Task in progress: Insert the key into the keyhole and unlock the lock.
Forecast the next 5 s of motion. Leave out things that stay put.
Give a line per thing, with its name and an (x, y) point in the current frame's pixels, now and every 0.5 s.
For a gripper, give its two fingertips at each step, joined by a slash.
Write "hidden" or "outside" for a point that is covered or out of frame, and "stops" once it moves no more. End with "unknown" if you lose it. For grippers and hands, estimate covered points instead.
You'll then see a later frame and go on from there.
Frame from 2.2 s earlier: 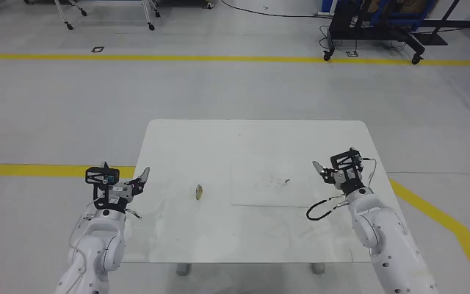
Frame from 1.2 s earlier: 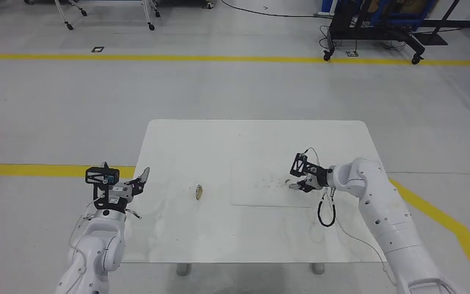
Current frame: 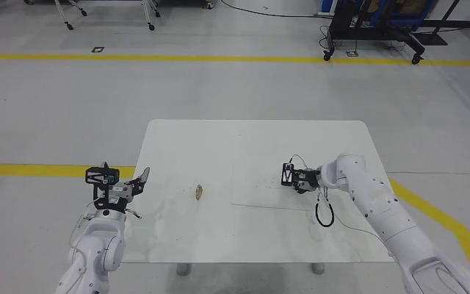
small metal key: hidden hidden hidden hidden hidden hidden hidden (287, 176) (287, 173) (280, 163) (271, 156)
robot's left gripper: (105, 164)/(152, 169) (105, 164)/(152, 169) (105, 164)/(152, 169) (157, 152)/(197, 176) (190, 149)/(219, 180) (221, 153)/(241, 186) (230, 154)/(249, 187) (235, 157)/(252, 190) (237, 150)/(256, 182) (231, 144)/(256, 175) (206, 144)/(225, 174)
robot's right gripper: (286, 185)/(286, 185) (288, 184)/(288, 184) (288, 180)/(288, 180) (288, 180)/(288, 180) (288, 180)/(288, 180) (288, 180)/(288, 180) (288, 180)/(288, 180) (287, 180)/(287, 180) (286, 171)/(286, 171) (281, 168)/(281, 168) (271, 152)/(271, 152)

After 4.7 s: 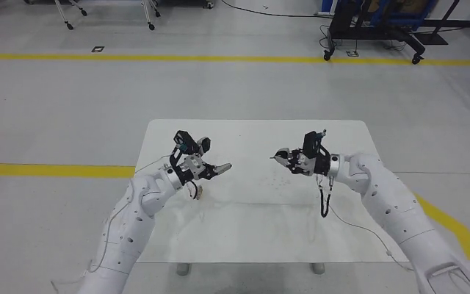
small metal key: (275, 157) (269, 156) (261, 153) (254, 149) (254, 147) (253, 146) (252, 144) (252, 146) (254, 147) (258, 143) (260, 141)
robot's left gripper: (210, 141)/(232, 169) (206, 144)/(225, 174) (226, 132)/(235, 158) (247, 140)/(248, 149) (250, 142)/(252, 148) (251, 144)/(252, 146) (249, 142)/(249, 142) (250, 146)/(250, 146) (251, 147)/(251, 147) (243, 134)/(246, 142) (193, 145)/(215, 175)
robot's right gripper: (273, 158)/(274, 158) (271, 152)/(271, 152) (256, 153)/(256, 153) (254, 146)/(254, 146) (254, 145)/(254, 145) (252, 145)/(252, 145) (253, 147)/(253, 142) (255, 151)/(256, 143) (254, 147)/(254, 147) (257, 143)/(257, 143) (262, 140)/(262, 140)

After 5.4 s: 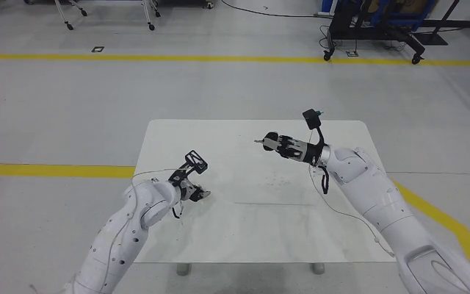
small metal key: (260, 141) (260, 141) (260, 141) (260, 141) (260, 141) (260, 141) (260, 141) (260, 137) (259, 131) stops
brass padlock: hidden hidden (199, 192) (199, 191) (199, 189) (198, 188) (202, 178) (217, 162) (229, 146) stops
robot's left gripper: (185, 168)/(211, 196) (190, 178)/(208, 195) (199, 186)/(200, 187) (199, 186)/(199, 187) (192, 183)/(200, 191) (196, 185)/(197, 186) (204, 171)/(205, 171) (219, 156)/(220, 156) (227, 143)/(227, 143) stops
robot's right gripper: (262, 140)/(262, 140) (262, 140)/(262, 140) (262, 140)/(262, 140) (262, 140)/(262, 140) (262, 140)/(262, 140) (262, 140)/(262, 140) (262, 140)/(262, 140) (263, 132)/(263, 132) stops

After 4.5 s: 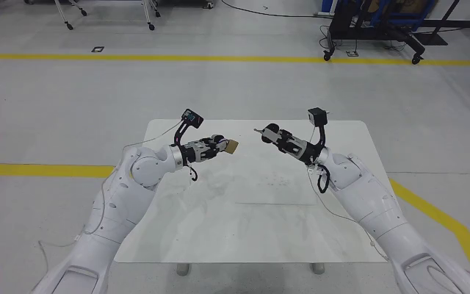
small metal key: (259, 131) (259, 131) (257, 126) (256, 122) (257, 122) (258, 122) (268, 121) (278, 120) (272, 121) (269, 128) (265, 135)
brass padlock: (229, 146) (229, 146) (238, 147) (244, 149) (239, 149) (234, 150) (234, 146) (240, 133) (244, 123) (249, 126) (253, 127)
robot's left gripper: (227, 143)/(227, 143) (227, 143)/(227, 143) (237, 148)/(237, 148) (241, 143)/(241, 143) (240, 137)/(240, 137) (236, 142)/(236, 142) (241, 144)/(242, 144) (246, 125)/(246, 125) (247, 115)/(247, 114) (253, 120)/(253, 119) (256, 121)/(256, 120)
robot's right gripper: (263, 130)/(263, 130) (263, 130)/(263, 130) (267, 122)/(267, 122) (258, 122)/(258, 122) (252, 128)/(251, 128) (264, 121)/(264, 121) (270, 119)/(270, 119) (277, 125)/(277, 125) (277, 119)/(277, 119) (277, 128)/(277, 128) (268, 134)/(268, 134)

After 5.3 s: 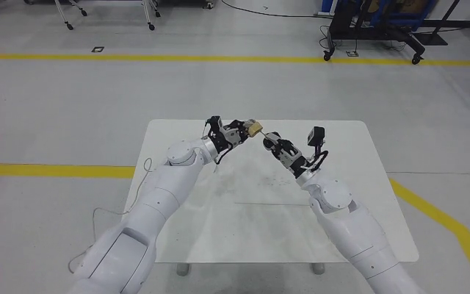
small metal key: (264, 135) (271, 128) (277, 125) (281, 124) (283, 125) (282, 128) (278, 142) (272, 156) (267, 166) (267, 163) (268, 160)
brass padlock: (253, 128) (254, 125) (255, 122) (256, 121) (254, 119) (242, 116) (250, 130) (253, 139) (256, 146) (258, 150) (260, 154)
robot's left gripper: (256, 122)/(256, 121) (255, 121)/(255, 121) (260, 113)/(260, 113) (260, 113)/(260, 113) (260, 113)/(260, 113) (240, 107)/(239, 107) (252, 127)/(252, 127) (257, 134)/(257, 134) (258, 142)/(258, 142) (260, 147)/(260, 147) (262, 149)/(262, 148)
robot's right gripper: (267, 133)/(267, 133) (270, 129)/(270, 129) (287, 124)/(287, 124) (287, 124)/(287, 124) (287, 124)/(287, 124) (289, 126)/(289, 126) (282, 139)/(282, 139) (277, 149)/(277, 149) (269, 163)/(269, 163) (268, 159)/(268, 160) (271, 157)/(271, 158)

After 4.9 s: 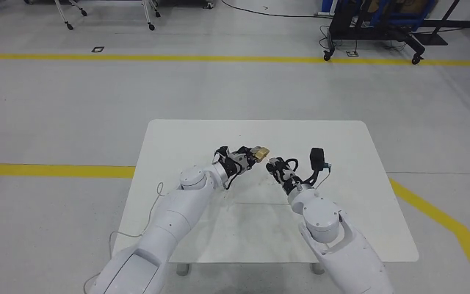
robot's right gripper: (271, 158)/(271, 158) (271, 157)/(271, 157) (271, 158)/(271, 158) (269, 159)/(270, 159) (271, 158)/(271, 158) (270, 160)/(270, 160) (269, 160)/(270, 161) (265, 157)/(269, 161) (261, 154)/(268, 166) (264, 151)/(264, 151) (265, 144)/(265, 144)

